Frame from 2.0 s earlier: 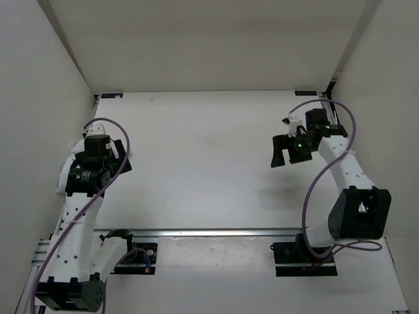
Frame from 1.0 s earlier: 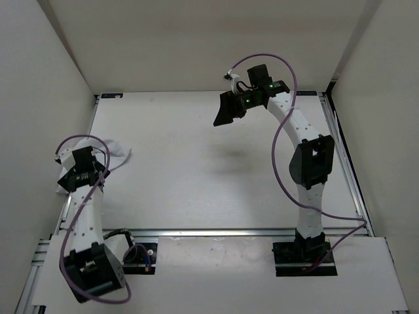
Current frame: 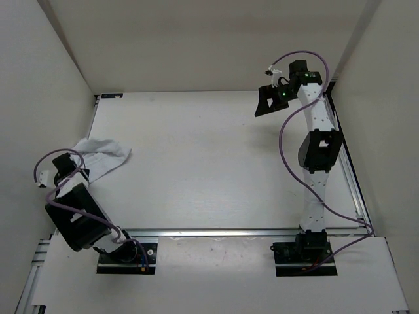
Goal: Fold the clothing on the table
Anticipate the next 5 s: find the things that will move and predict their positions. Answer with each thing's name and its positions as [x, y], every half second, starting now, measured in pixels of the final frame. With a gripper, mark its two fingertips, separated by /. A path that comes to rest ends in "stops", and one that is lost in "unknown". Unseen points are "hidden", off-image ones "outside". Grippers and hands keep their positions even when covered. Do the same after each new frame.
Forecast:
white cloth garment: [92, 162] [94, 162] [125, 136] [198, 144] [199, 160] [202, 156] [204, 152] stops
robot's left gripper: [80, 196]/[82, 179] [88, 168]/[88, 168] [177, 127]/[177, 127] [174, 171]/[174, 171] [167, 187]/[178, 178] [191, 186]/[191, 186] [219, 172]/[219, 172] [182, 166]/[193, 160] [178, 182]/[181, 180] [165, 187]/[174, 181] [175, 183]/[181, 179]
robot's right gripper: [256, 115]/[268, 112] [257, 114]/[271, 112] [268, 110]/[282, 110] [260, 115]/[273, 115] [239, 149]/[249, 151] [243, 162]/[253, 163] [245, 161]/[254, 162] [250, 165]/[261, 166] [243, 166]/[254, 167] [240, 167]/[249, 168] [241, 175]/[246, 175]

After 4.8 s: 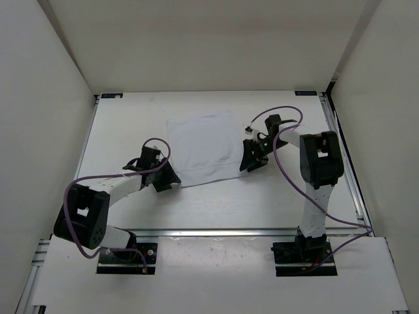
white cloth garment: [206, 149] [206, 150] [206, 150] [209, 141] [209, 139] [208, 137] [208, 136] [208, 136] [208, 136] [207, 138] [204, 140]
robot's left gripper: [171, 186]/[180, 181] [178, 183]/[178, 183] [182, 184]/[182, 184] [179, 166]/[179, 166] [159, 130]/[165, 114] [177, 159]/[191, 147] [176, 155]/[188, 141] [183, 123]/[193, 110] [181, 129]/[191, 116] [177, 129]/[186, 115] [182, 127]/[194, 116]
robot's right gripper: [240, 170]/[247, 171] [245, 179]/[245, 179] [251, 176]/[251, 176] [252, 138]/[252, 138] [238, 104]/[250, 100] [250, 125]/[262, 121] [248, 127]/[257, 130] [239, 122]/[239, 122] [214, 129]/[214, 129] [212, 142]/[212, 142] [211, 119]/[210, 124]

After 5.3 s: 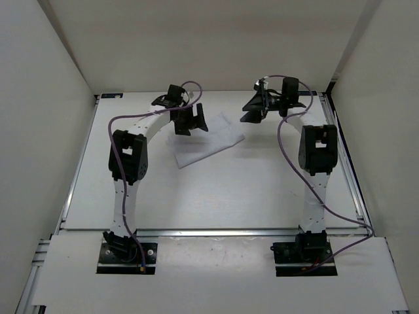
white cloth garment: [204, 140] [204, 140] [204, 140] [204, 140] [204, 140] [204, 140] [203, 140] [200, 140] [202, 140] [214, 143] [215, 143]
robot's left gripper: [190, 134]/[207, 130] [188, 152]/[205, 146] [178, 169]/[196, 165] [182, 172]/[195, 158] [185, 168]/[195, 153] [172, 171]/[179, 154] [163, 159]/[169, 142] [160, 163]/[165, 145] [160, 163]/[165, 145] [197, 136]/[199, 132] [203, 145]/[203, 145]
robot's right gripper: [241, 109]/[239, 119] [233, 104]/[242, 108] [258, 129]/[271, 133] [267, 128]/[279, 134] [270, 130]/[281, 137] [250, 133]/[257, 143] [230, 128]/[240, 135] [235, 129]/[243, 135] [233, 134]/[233, 134] [247, 138]/[247, 138] [246, 128]/[246, 128]

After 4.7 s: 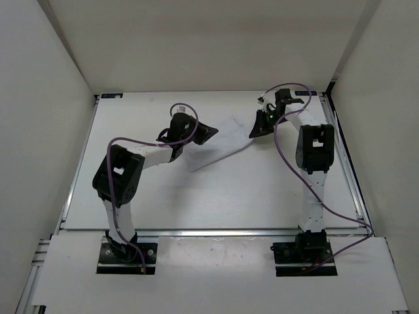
white cloth garment: [217, 143] [214, 142] [213, 148] [212, 158] [210, 162] stops
robot's left gripper: [216, 130]/[216, 130] [195, 152]/[195, 152] [197, 151]/[197, 151] [200, 152]/[200, 152] [181, 147]/[181, 147] [195, 134]/[196, 130] [198, 147]/[201, 143] [192, 151]/[198, 146] [182, 156]/[188, 152] [189, 156]/[195, 152] [191, 153]/[197, 149]
robot's right gripper: [250, 137]/[250, 137] [242, 119]/[242, 119] [220, 134]/[220, 134] [200, 158]/[200, 157] [191, 149]/[198, 138] [229, 140]/[232, 137] [240, 134]/[244, 132] [247, 130]/[250, 128] [250, 128]/[253, 126] stops

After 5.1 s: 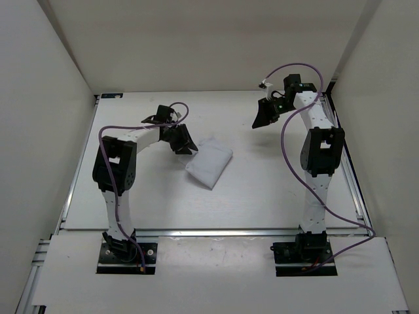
white cloth garment: [209, 162] [209, 162] [209, 163] [211, 164] [212, 164] [213, 164] [214, 160] [211, 148] [207, 138] [204, 134] [207, 138]
robot's left gripper: [191, 153]/[197, 149] [192, 156]/[199, 153] [195, 153]/[201, 150] [199, 156]/[204, 153] [199, 155]/[210, 146] [203, 152]/[205, 151] [208, 142]/[208, 142] [205, 134]/[206, 134] [209, 115]/[209, 115] [223, 124]/[223, 124] [222, 130]/[222, 130]
robot's right gripper: [253, 127]/[255, 126] [254, 127]/[256, 126] [255, 127]/[257, 126] [257, 127]/[259, 126] [258, 127]/[260, 126] [258, 128]/[260, 126] [257, 128]/[259, 127] [257, 128]/[259, 127] [255, 129]/[257, 128] [255, 129]/[257, 128] [252, 134]/[252, 134]

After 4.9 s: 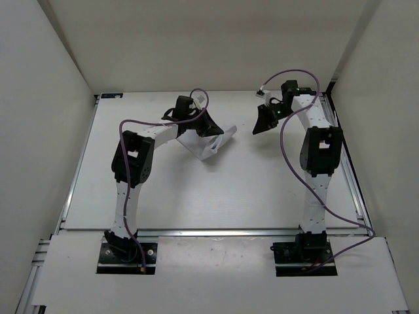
white cloth garment: [206, 139] [209, 132] [208, 130] [206, 128] [206, 128] [206, 128] [207, 128] [214, 128] [221, 128] [215, 121] [207, 118]
robot's left gripper: [223, 133]/[223, 132] [225, 114]/[225, 114] [195, 117]/[197, 114] [183, 126]/[191, 117] [191, 131]/[205, 123] [186, 130]/[201, 123] [194, 126]/[207, 120] [203, 124]/[203, 124] [214, 123]/[214, 123] [216, 104]/[216, 104] [193, 97]/[193, 97]

